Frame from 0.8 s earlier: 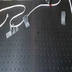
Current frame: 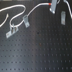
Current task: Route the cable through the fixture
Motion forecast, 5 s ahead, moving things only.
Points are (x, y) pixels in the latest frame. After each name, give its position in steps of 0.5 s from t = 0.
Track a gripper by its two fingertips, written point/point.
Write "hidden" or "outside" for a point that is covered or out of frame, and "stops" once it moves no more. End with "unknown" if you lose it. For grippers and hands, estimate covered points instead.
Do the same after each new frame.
white cable: (30, 13) (30, 13) (30, 13) (30, 13) (30, 13) (30, 12) (29, 12) stops
robot gripper: (65, 2)/(66, 2) (64, 5)/(65, 5) (64, 6)/(65, 6) (64, 7)/(65, 7) (64, 7)/(65, 7) (61, 7)/(62, 8) (60, 8)/(61, 8) (59, 9)/(60, 9) (59, 10)/(60, 10) (59, 11)/(60, 11) (59, 12)/(60, 12)

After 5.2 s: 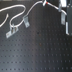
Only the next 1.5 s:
robot gripper: (59, 12)/(61, 12) (59, 12)/(60, 12) (57, 13)/(59, 13) (56, 14)/(57, 14)

